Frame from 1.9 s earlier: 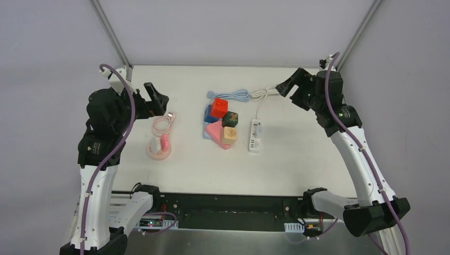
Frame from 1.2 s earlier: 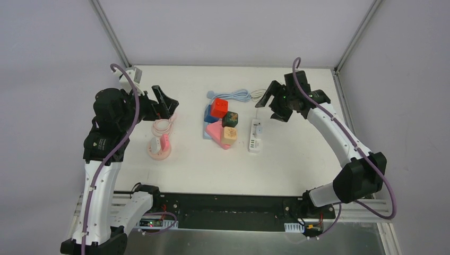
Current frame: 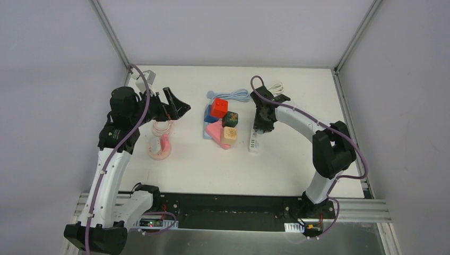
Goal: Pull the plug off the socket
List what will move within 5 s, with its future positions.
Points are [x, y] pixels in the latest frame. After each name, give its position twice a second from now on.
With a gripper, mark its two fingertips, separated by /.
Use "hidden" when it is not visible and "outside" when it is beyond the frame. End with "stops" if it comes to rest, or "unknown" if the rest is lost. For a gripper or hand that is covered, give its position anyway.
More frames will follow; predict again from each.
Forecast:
white power strip: [255, 136] [266, 150] [265, 150] [259, 147] stops
small white plug: [259, 131] [270, 146] [268, 145] [263, 143] [261, 142] [261, 142] [261, 142] [259, 141] [260, 138] [269, 133] [292, 119]
robot's left gripper: [173, 106]/[189, 105] [223, 129]/[237, 131] [238, 137]/[251, 141] [243, 142]/[254, 145] [245, 149]/[251, 151] [247, 149]/[252, 151] [248, 149]/[253, 152] [246, 150]/[252, 153] [247, 149]/[252, 152] [246, 148]/[252, 152] [225, 112]/[240, 117]
robot's right gripper: [258, 130]/[263, 131] [265, 145]/[276, 148] [267, 145]/[272, 146] [260, 140]/[265, 142] [258, 141]/[263, 143] [258, 140]/[263, 142] [257, 141]/[263, 142] [256, 140]/[262, 141] [258, 138]/[264, 139] [267, 129]/[272, 131] [292, 117]/[296, 121]

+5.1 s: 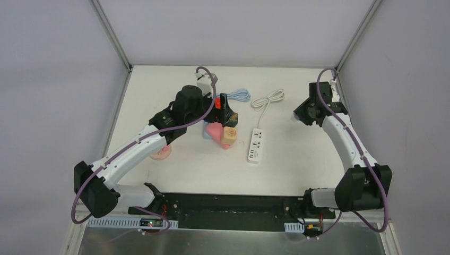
robot's left gripper: [216, 107]/[233, 112] [192, 97]/[214, 102] [183, 103]/[206, 106] [177, 108]/[200, 107] [181, 118]/[202, 115] [186, 124]/[206, 120] [194, 133]/[212, 129] [203, 137]/[220, 133] [205, 139]/[219, 135] stops
robot's right gripper: [296, 114]/[300, 118] [301, 111]/[304, 115] [301, 114]/[307, 123] [306, 105]/[316, 119] [241, 124]/[257, 132] [222, 132]/[238, 136] [226, 135]/[237, 137] [227, 138]/[243, 141] [228, 138]/[240, 140] stops

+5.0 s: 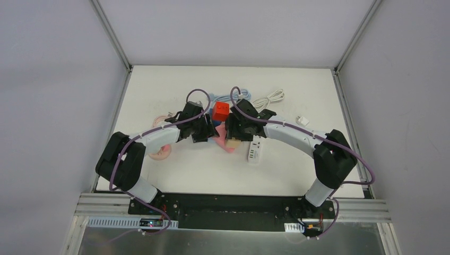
tan cube plug: [233, 139] [233, 139] [234, 139] [234, 137] [235, 129] [264, 124] [294, 144] [298, 147] [303, 151] stops
robot's left gripper: [206, 139]/[216, 135] [205, 139]/[215, 135] [205, 138]/[215, 135] [206, 138]/[215, 135] [206, 137]/[215, 133] [204, 135]/[219, 132] [186, 129]/[206, 125] [181, 125]/[201, 122] [180, 121]/[200, 119] [182, 121]/[203, 120] [188, 119]/[208, 116]
robot's right gripper: [227, 139]/[238, 140] [226, 138]/[238, 139] [227, 138]/[238, 139] [227, 137]/[239, 137] [223, 131]/[234, 132] [264, 116]/[275, 121] [292, 138]/[299, 147] [295, 137]/[308, 152] [307, 123]/[321, 138] [262, 114]/[274, 125] [228, 108]/[243, 115]

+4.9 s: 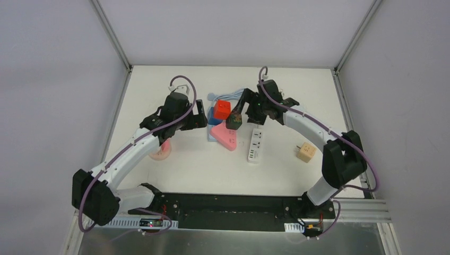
robot's left gripper: [186, 122]/[206, 120] [197, 111]/[208, 107] [208, 112]/[213, 110] [209, 113]/[212, 112] [209, 114]/[212, 113] [209, 116]/[211, 115] [211, 116]/[213, 115] stops
robot's right gripper: [232, 113]/[247, 120] [218, 99]/[233, 105] [217, 108]/[228, 111] [216, 108]/[228, 111] [216, 108]/[228, 111] [217, 108]/[229, 110] [220, 108]/[231, 111] stops

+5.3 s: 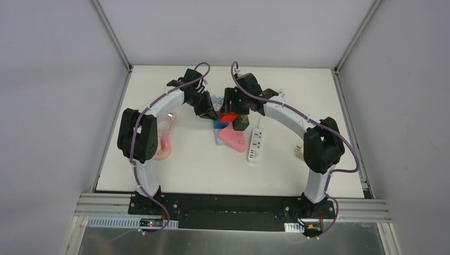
red cube plug: [229, 114] [230, 113] [230, 113] [230, 113] [230, 111] [238, 100] [259, 94] [282, 111] [285, 117] [287, 115] [288, 109]
robot's left gripper: [212, 119]/[214, 118] [214, 119]/[216, 118] [213, 119]/[216, 118] [213, 120]/[216, 119] [214, 121]/[216, 119] [212, 121]/[215, 120] [211, 122]/[219, 118] [213, 121]/[225, 115] [204, 110]/[219, 106] stops
robot's right gripper: [221, 112]/[233, 112] [225, 110]/[237, 112] [223, 111]/[234, 112] [222, 110]/[235, 110] [223, 112]/[235, 111] [223, 82]/[235, 84] [256, 86]/[267, 92] [281, 113]/[289, 122] [281, 114]/[289, 123] [282, 106]/[295, 119] [258, 104]/[274, 112]

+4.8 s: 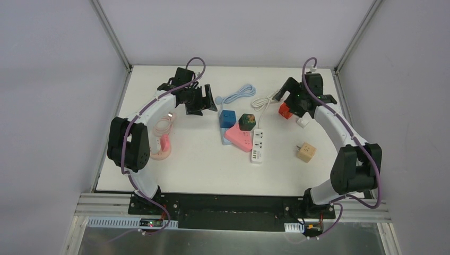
dark green cube plug: [247, 122] [247, 122] [240, 122] [234, 123] [233, 123] [233, 122] [233, 120] stops
pink triangular socket: [240, 137] [240, 137] [232, 137] [225, 136] stops
blue cube adapter: [228, 119] [228, 119] [221, 117] [216, 116] [216, 116] stops
light blue power strip: [226, 130] [226, 130] [219, 127] [214, 125] stops
robot's left gripper: [203, 113]/[217, 109] [204, 115]/[218, 111] [204, 117]/[218, 113] [205, 124]/[219, 120] [205, 130]/[219, 125] [207, 132]/[218, 128] [210, 130]/[215, 128] [208, 131]/[214, 130] stops
robot's right gripper: [273, 99]/[288, 110] [243, 118]/[259, 121] [238, 120]/[248, 123] [225, 118]/[241, 123] [229, 119]/[239, 122] [227, 119]/[239, 121] [228, 117]/[239, 119] stops

